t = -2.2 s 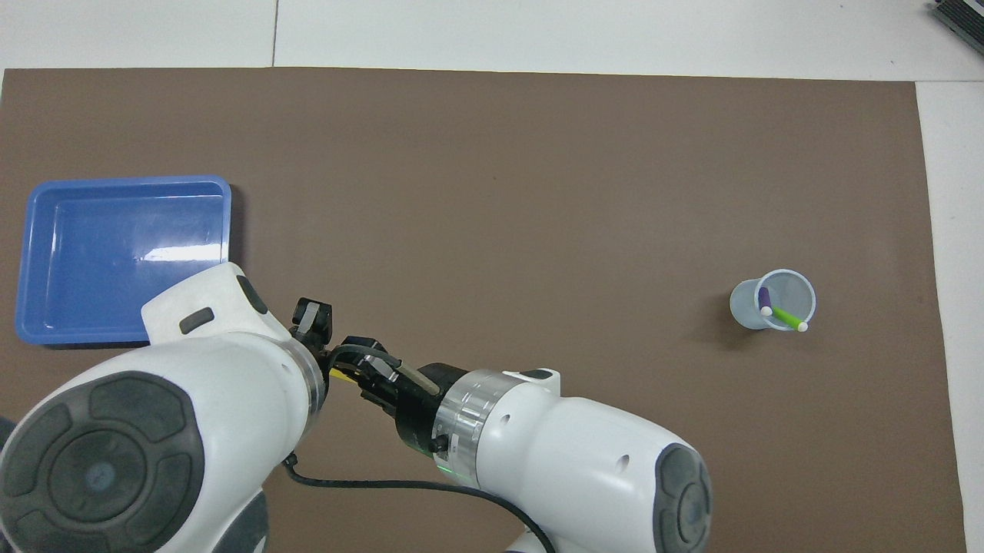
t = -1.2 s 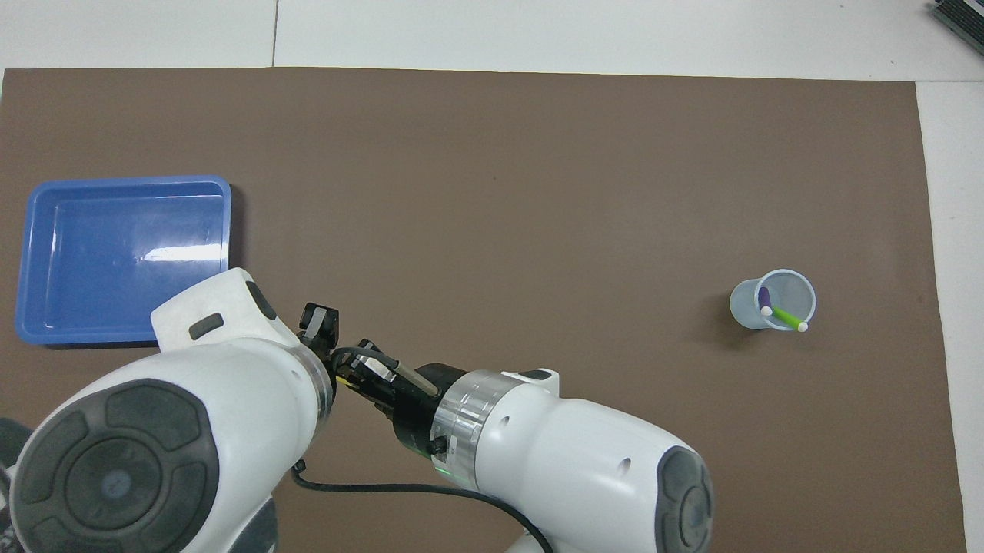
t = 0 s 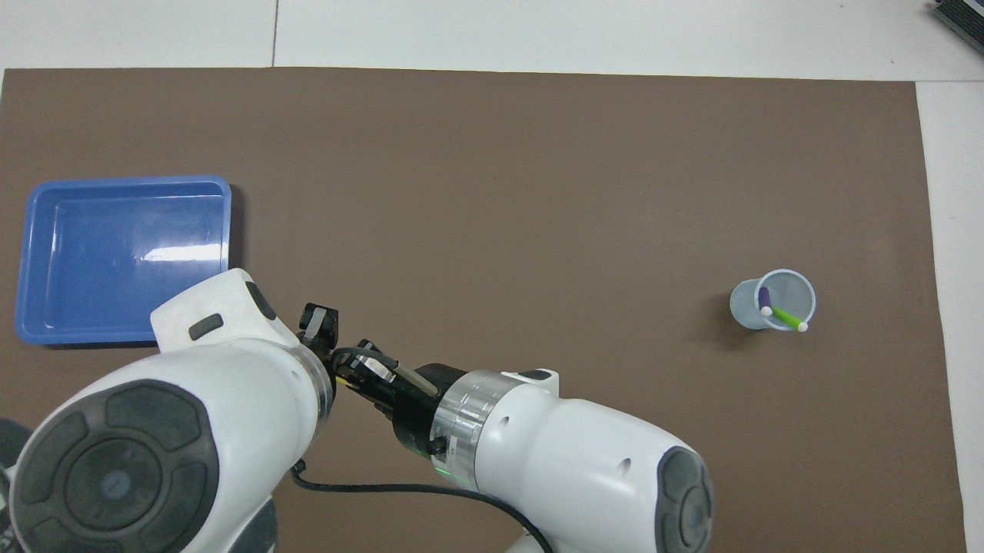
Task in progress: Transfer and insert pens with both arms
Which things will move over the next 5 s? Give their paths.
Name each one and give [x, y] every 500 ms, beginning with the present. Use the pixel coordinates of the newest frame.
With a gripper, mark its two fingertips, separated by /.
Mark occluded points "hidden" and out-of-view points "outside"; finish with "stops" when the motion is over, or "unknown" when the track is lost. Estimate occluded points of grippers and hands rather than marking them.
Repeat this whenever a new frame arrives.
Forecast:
yellow pen: [340, 381] [340, 381] [341, 381] [437, 381] [553, 363] hidden [801, 283] [800, 283] [795, 285] [787, 289] [778, 290]
robot's left gripper: [324, 357]/[319, 372] [325, 351]/[318, 378] [331, 329]/[308, 403] [333, 328]/[303, 409] [314, 319]/[277, 398] [249, 298]/[202, 371] [197, 286]/[140, 354] [172, 291]/[101, 346] [143, 297]/[62, 337] [101, 305]/[13, 330] [85, 308]/outside
robot's right gripper: [355, 374]/[342, 363] [356, 374]/[343, 362] [366, 382]/[352, 372] [459, 376]/[443, 371] [574, 351]/[558, 351] [701, 307]/[686, 313] [804, 276]/[790, 287] [828, 257]/[816, 270] [819, 265]/[807, 277] [815, 267]/[791, 288] [857, 257]/[800, 298]

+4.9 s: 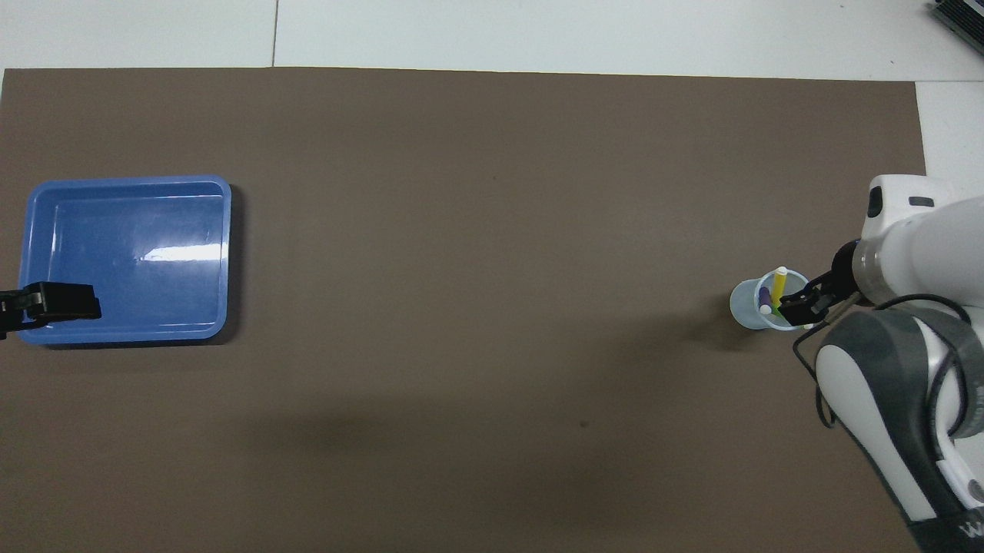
robot's left gripper: [89, 307]/outside [72, 308]/outside [51, 301]/outside [51, 288]/outside [61, 295]/outside [57, 286]/outside [34, 268]/outside [34, 264]/outside [55, 260]/outside stops
robot's right gripper: [843, 258]/[790, 299] [899, 266]/[829, 303] [931, 286]/[852, 313] [922, 281]/[844, 307] [911, 274]/[833, 294] stops

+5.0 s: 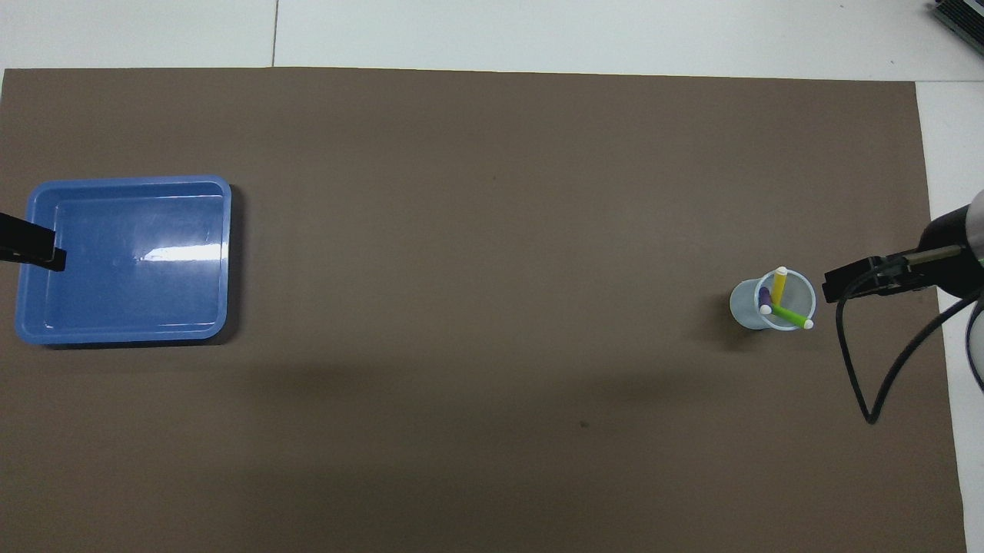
robot's left gripper: [53, 260]/outside [53, 260]/outside [53, 260]/outside [53, 260]/outside [53, 260]/outside [54, 260]/outside [70, 262]/outside [84, 265]/[0, 269] stops
robot's right gripper: [914, 279]/[832, 290] [912, 279]/[831, 290] [912, 279]/[831, 290] [908, 278]/[828, 290] [884, 263]/[807, 274] [871, 263]/[794, 277] [866, 263]/[789, 277] [866, 263]/[789, 277] [866, 263]/[789, 277] [866, 263]/[789, 277] [876, 256]/[798, 269]

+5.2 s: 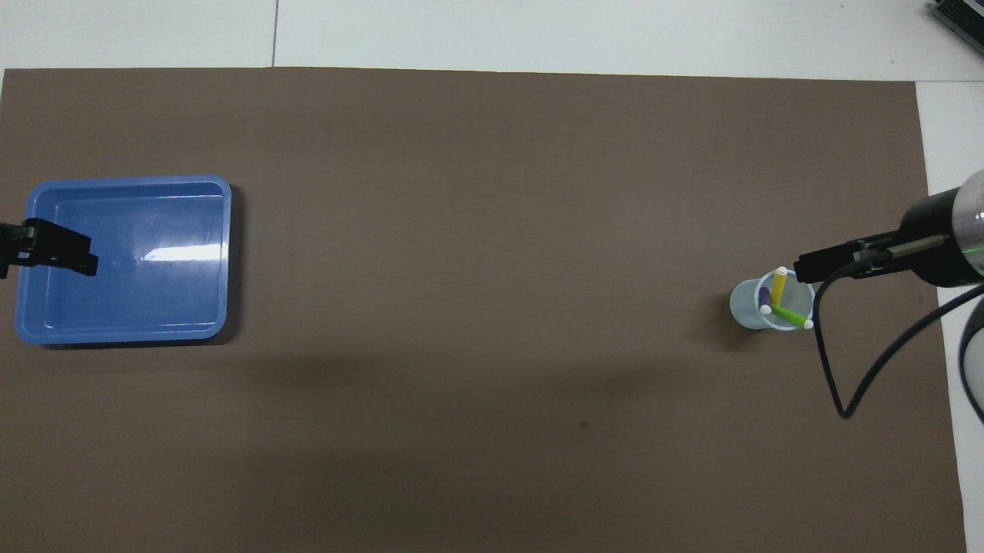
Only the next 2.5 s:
robot's right gripper: [887, 256]/[807, 269] [925, 257]/[842, 268] [907, 262]/[825, 271] [867, 264]/[787, 272] [855, 262]/[777, 271] [855, 262]/[777, 270]

